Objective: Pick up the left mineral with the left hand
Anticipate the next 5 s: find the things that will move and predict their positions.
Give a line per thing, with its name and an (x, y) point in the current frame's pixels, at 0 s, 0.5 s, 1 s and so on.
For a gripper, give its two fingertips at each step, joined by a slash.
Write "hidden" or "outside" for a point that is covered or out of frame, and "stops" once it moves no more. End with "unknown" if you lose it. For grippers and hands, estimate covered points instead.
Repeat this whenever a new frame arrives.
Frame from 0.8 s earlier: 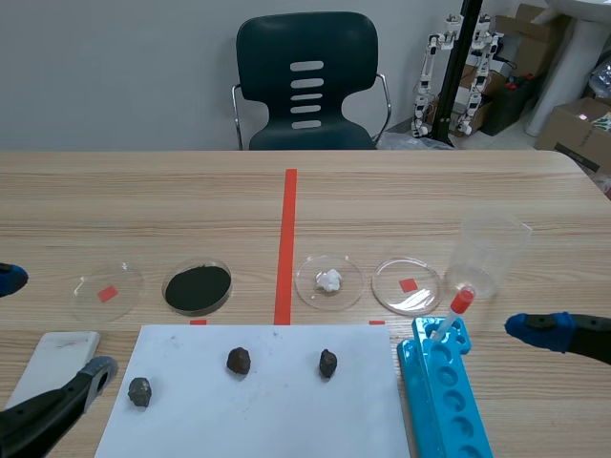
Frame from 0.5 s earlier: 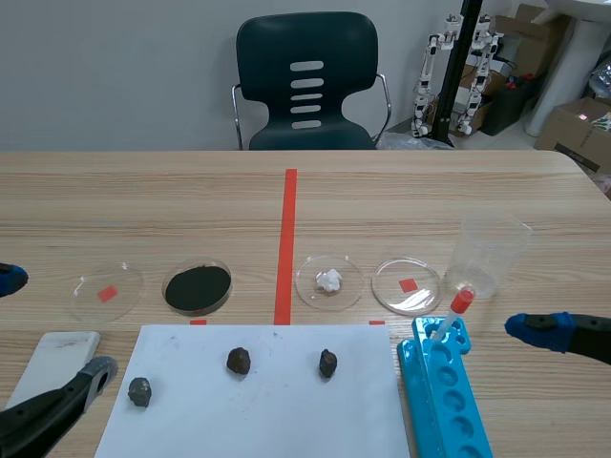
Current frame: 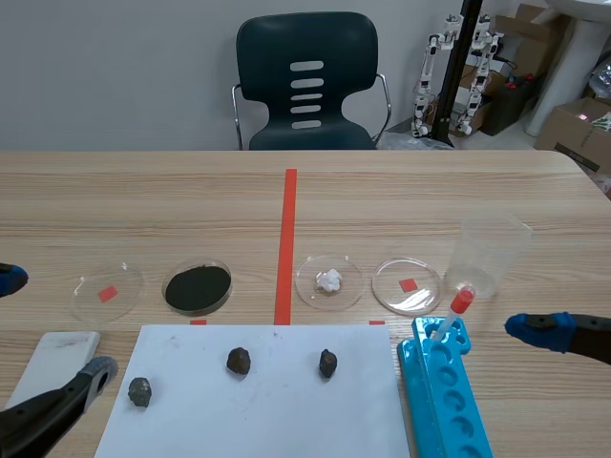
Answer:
robot's left gripper: (21, 284)/(102, 357) (38, 336)/(111, 406) (53, 386)/(138, 414) (69, 378)/(168, 370) (73, 381)/(166, 368) (89, 392)/(179, 384) (87, 397)/(176, 389) (96, 392)/(180, 384) (125, 389)/(153, 387) (132, 389)/(146, 387) (124, 358)/(138, 357)

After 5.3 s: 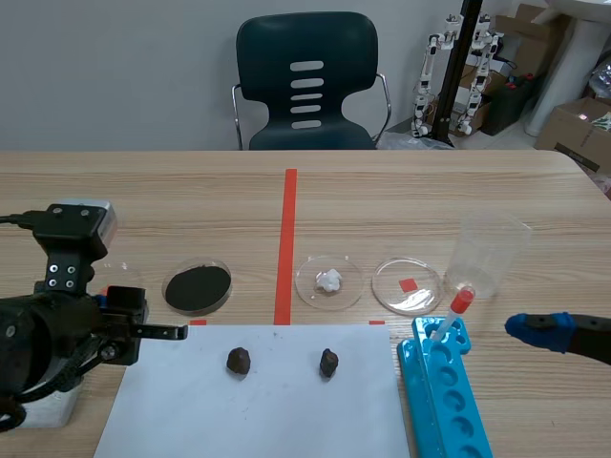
dark gray mineral: hidden (153, 271) (135, 290) (117, 309) (117, 309) (117, 308) (118, 307) (118, 303) (118, 299) stops
robot's left gripper: (122, 310)/(137, 311) (149, 267)/(163, 273) (129, 301)/(142, 314) (115, 300)/(128, 313) (115, 300)/(128, 313) (116, 298)/(128, 311) (116, 298)/(128, 311) (116, 287)/(129, 301) stops

